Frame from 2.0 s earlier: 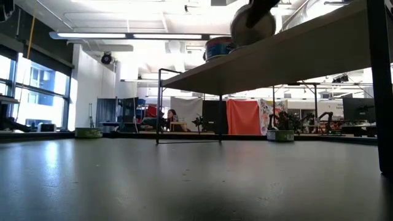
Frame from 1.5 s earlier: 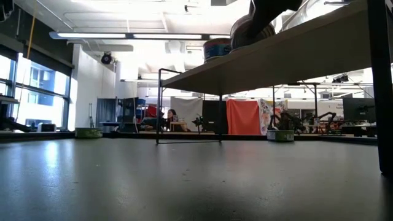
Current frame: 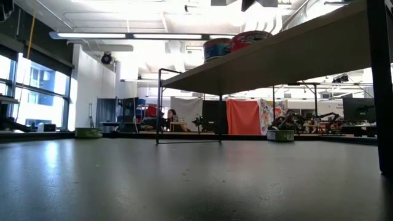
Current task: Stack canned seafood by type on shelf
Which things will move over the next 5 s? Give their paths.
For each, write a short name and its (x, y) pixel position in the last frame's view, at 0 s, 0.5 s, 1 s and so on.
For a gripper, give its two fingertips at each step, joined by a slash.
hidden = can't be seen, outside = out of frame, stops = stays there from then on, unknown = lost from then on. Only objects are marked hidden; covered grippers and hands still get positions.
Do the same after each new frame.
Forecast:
red tuna can: hidden hidden hidden hidden (47, 148) (97, 150) (98, 150) (92, 147) (74, 128) (61, 110) (54, 109)
left gripper: outside outside outside outside outside outside (62, 96)/(68, 91) (59, 125)/(66, 120) (45, 129)/(53, 124) (28, 130)/(36, 125) (21, 129)/(30, 125)
right gripper: (243, 10)/(244, 7) outside outside outside (35, 82)/(39, 79) (107, 110)/(107, 107) (174, 153)/(168, 149) (167, 158)/(162, 154) (143, 119)/(137, 115) (109, 71)/(103, 67) (72, 47)/(64, 42)

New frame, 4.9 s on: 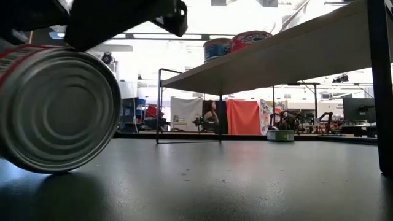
red tuna can: (54, 109) (53, 110) (53, 110) (53, 110) (53, 110) (52, 110) hidden hidden (227, 1) (256, 17) (253, 19)
left gripper: (21, 130)/(31, 125) (18, 126)/(28, 122) (1, 71)/(9, 66) outside outside outside outside outside outside outside outside
right gripper: (79, 50)/(71, 45) (44, 37)/(38, 33) (85, 23)/(79, 17) (80, 39)/(74, 33) (74, 57)/(71, 52) (70, 90)/(70, 85) outside outside outside (258, 16)/(255, 17) (254, 18)/(253, 19)

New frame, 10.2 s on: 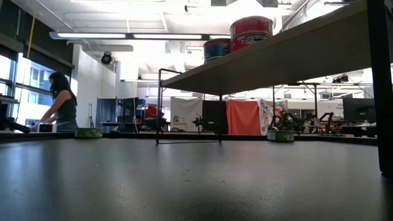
red tuna can: hidden hidden hidden (345, 171) (207, 165) (162, 150) (134, 142) stops
right gripper: outside outside outside outside (185, 134)/(177, 130) (136, 80)/(129, 76) (117, 32)/(111, 27) outside outside outside outside

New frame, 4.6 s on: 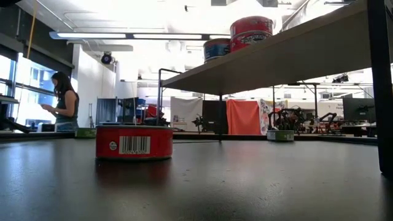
red tuna can: (134, 142) (134, 142) (134, 142) (134, 142) (134, 142) (134, 142) (133, 143) (121, 148) (114, 151) (119, 152) (99, 134)
left gripper: outside outside outside outside outside outside outside outside (65, 117)/(73, 114) (67, 121)/(76, 116) (56, 125)/(65, 120)
right gripper: outside outside outside outside outside (123, 123)/(117, 121) (126, 127)/(120, 124) (114, 90)/(106, 84) (163, 96)/(155, 91) (202, 144)/(195, 141) (167, 119)/(160, 116)

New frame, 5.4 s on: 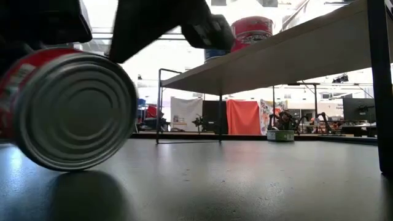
red tuna can: (66, 109) (111, 122) (156, 134) (165, 137) (152, 132) (138, 127) (85, 109) (72, 105) (97, 108) (123, 112) (146, 115)
left gripper: (40, 128)/(49, 123) (60, 118)/(68, 113) (79, 108)/(88, 104) (84, 111)/(92, 106) (79, 123)/(88, 117) (74, 134)/(83, 128) (57, 127)/(66, 121) (33, 96)/(42, 91) outside outside outside
right gripper: (119, 63)/(112, 58) (122, 55)/(117, 51) (126, 47)/(121, 43) (143, 58)/(138, 55) (168, 82)/(161, 78) (193, 105)/(185, 101) (170, 92)/(160, 87) (166, 37)/(160, 32) (128, 23)/(122, 16) (126, 55)/(104, 56) (146, 103)/(130, 98)

